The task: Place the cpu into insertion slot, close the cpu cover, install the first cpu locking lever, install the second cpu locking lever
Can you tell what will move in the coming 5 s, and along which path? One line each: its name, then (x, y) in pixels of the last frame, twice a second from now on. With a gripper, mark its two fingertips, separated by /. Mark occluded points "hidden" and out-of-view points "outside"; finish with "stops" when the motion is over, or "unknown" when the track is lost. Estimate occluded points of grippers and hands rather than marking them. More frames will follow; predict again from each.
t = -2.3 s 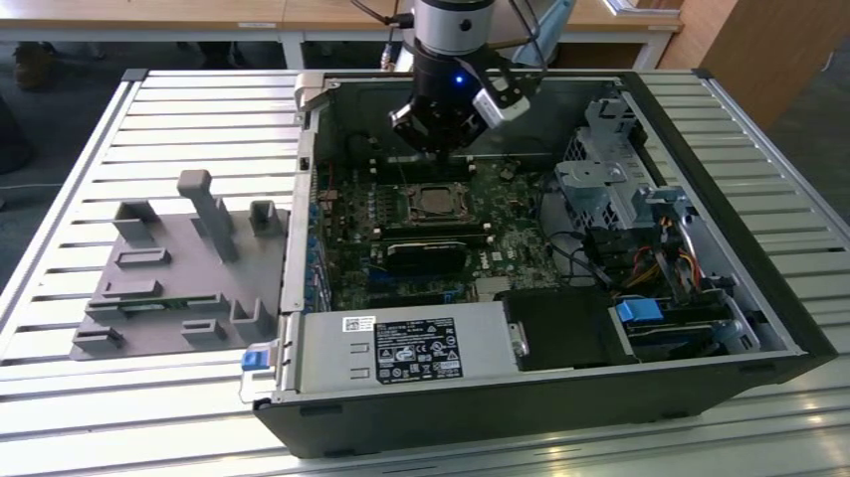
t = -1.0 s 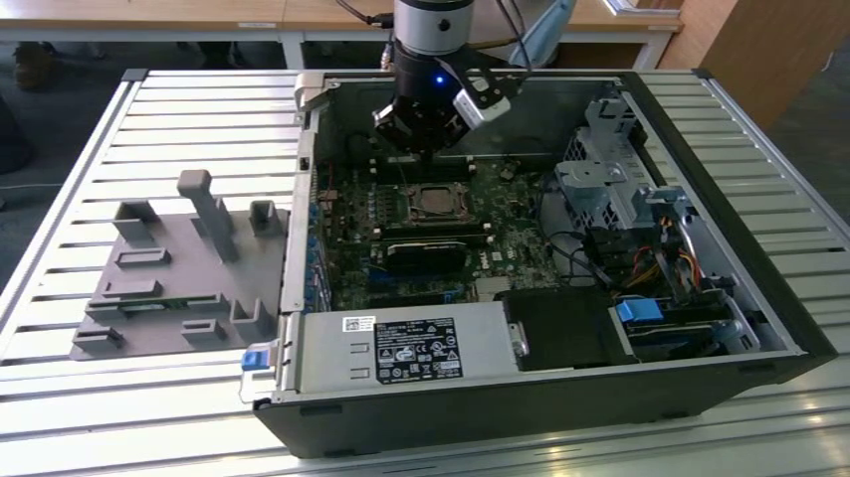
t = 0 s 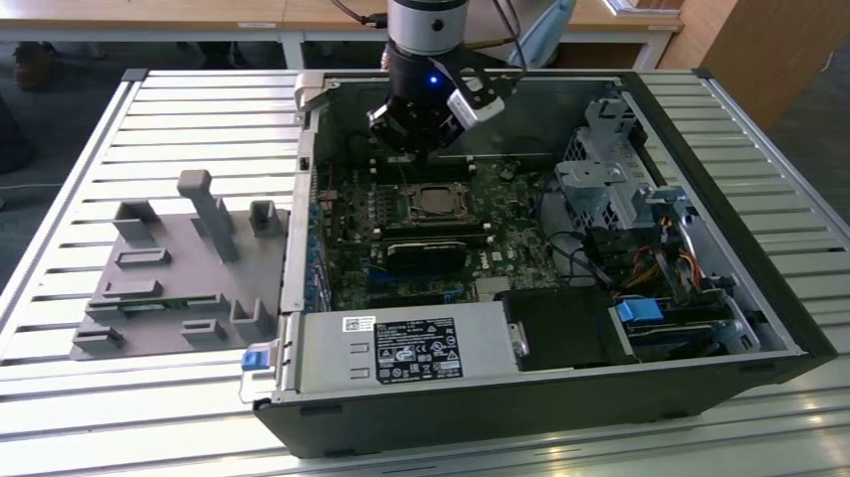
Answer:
gripper: (419, 180)/(418, 180) (417, 180)/(415, 181) (415, 180)/(414, 181) (410, 181)/(409, 181) (404, 181)/(402, 181) (398, 181)/(397, 181) (394, 181)/(393, 181) (391, 179)/(390, 179) stops

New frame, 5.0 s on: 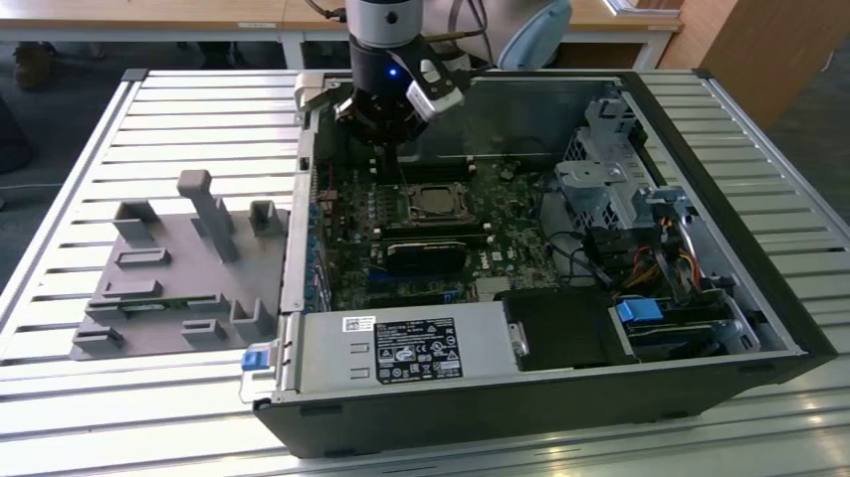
metal cpu locking lever: (402, 172) (402, 172) (404, 172) (406, 171) (409, 170) (413, 170) (418, 171) (423, 172) stops
gripper: (390, 173)/(388, 173) (389, 171)/(388, 172) (390, 171)/(388, 171) (395, 171)/(393, 171) (402, 171)/(400, 171) (408, 172)/(407, 172) stops

